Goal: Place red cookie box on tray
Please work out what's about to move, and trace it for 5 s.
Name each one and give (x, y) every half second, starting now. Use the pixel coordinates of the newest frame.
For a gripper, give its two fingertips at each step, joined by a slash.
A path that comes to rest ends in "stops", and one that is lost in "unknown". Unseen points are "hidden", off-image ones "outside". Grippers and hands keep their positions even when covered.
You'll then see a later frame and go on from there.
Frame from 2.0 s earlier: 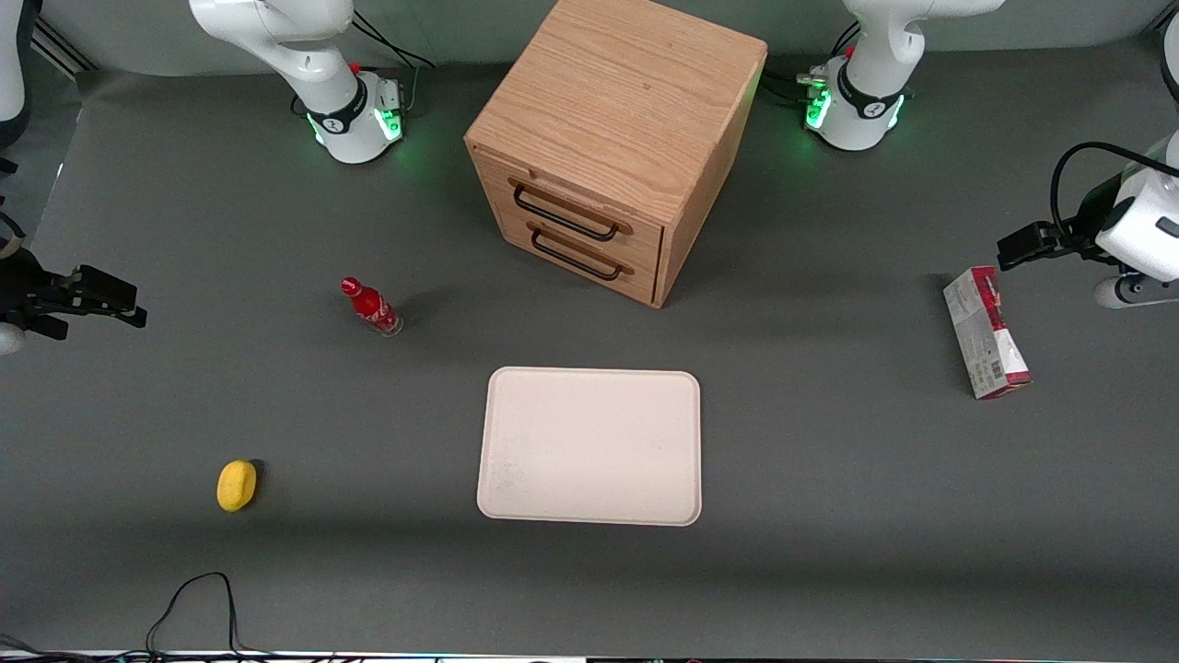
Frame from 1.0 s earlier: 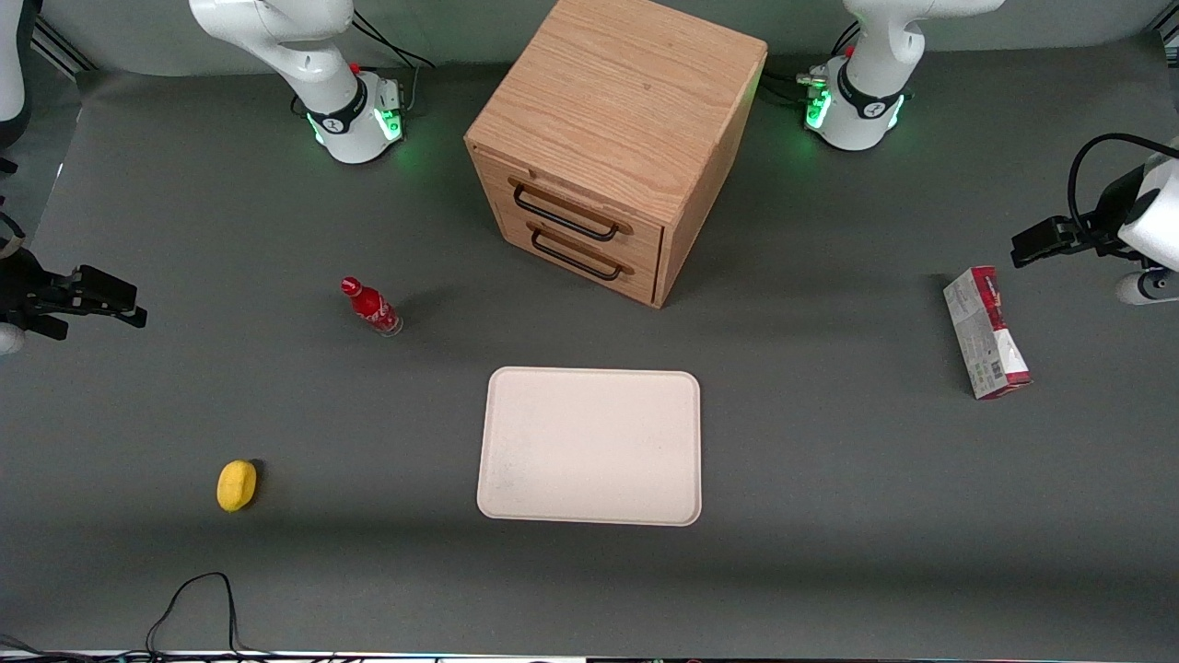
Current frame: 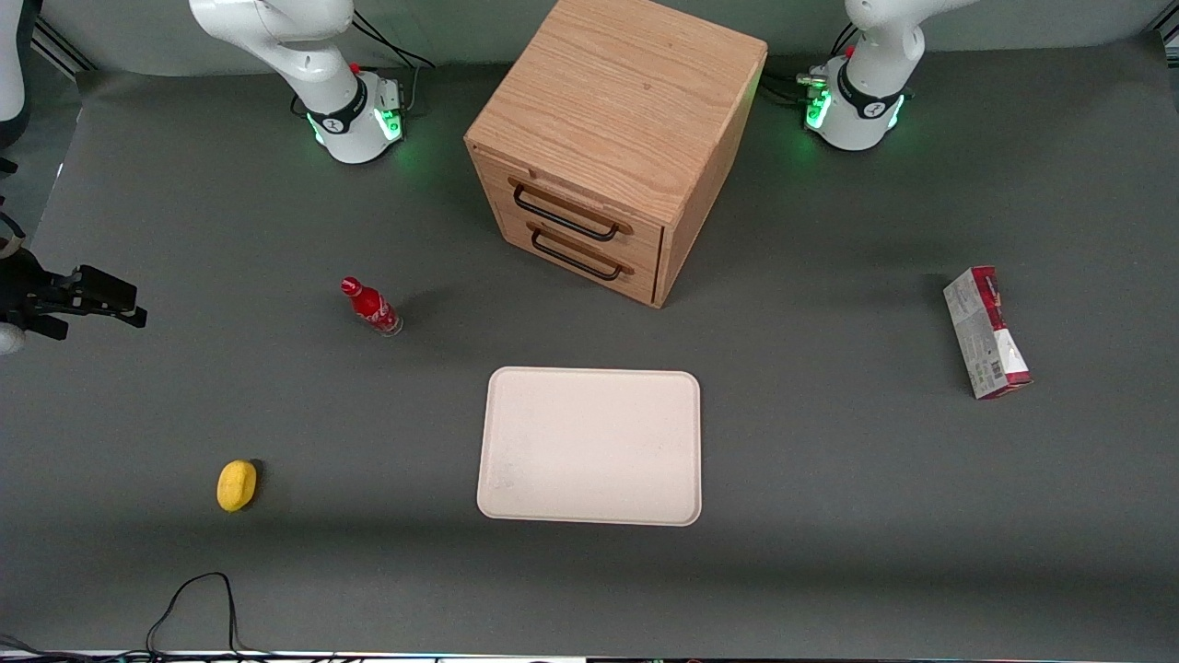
red and white cookie box: (987, 331) (987, 331) (987, 331) (987, 331) (987, 331) (987, 332) (986, 333) (987, 333) (1011, 311) (1059, 267) (1106, 230)
gripper: outside (1151, 223)/outside (1059, 289)/(1122, 291) (998, 334)/(1052, 336) (979, 345)/(1030, 347) (972, 344)/(1022, 346) (981, 345)/(1002, 346) (989, 345)/(994, 346) (1003, 333)/(1007, 333) (1091, 252)/(1097, 252) (1121, 237)/(1128, 237)

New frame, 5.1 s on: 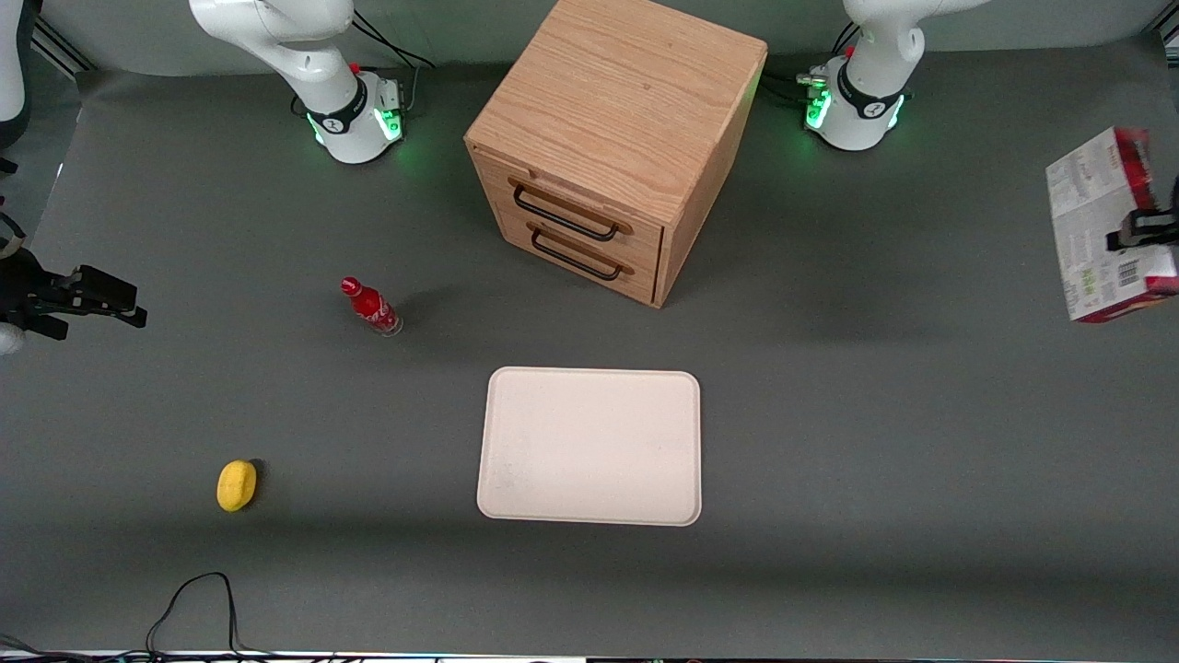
red and white cookie box: (1113, 225) (903, 314) (728, 412) (682, 431) (678, 431) stops
gripper: (1108, 244)/(1114, 244) (905, 328)/(911, 328) (732, 432)/(737, 431) (687, 450)/(691, 449) (678, 446)/(682, 445) (673, 443)/(677, 443) (656, 447)/(697, 443) (686, 432)/(742, 424) (780, 392)/(842, 380) (946, 298)/(1012, 286) (1031, 265)/(1101, 250)

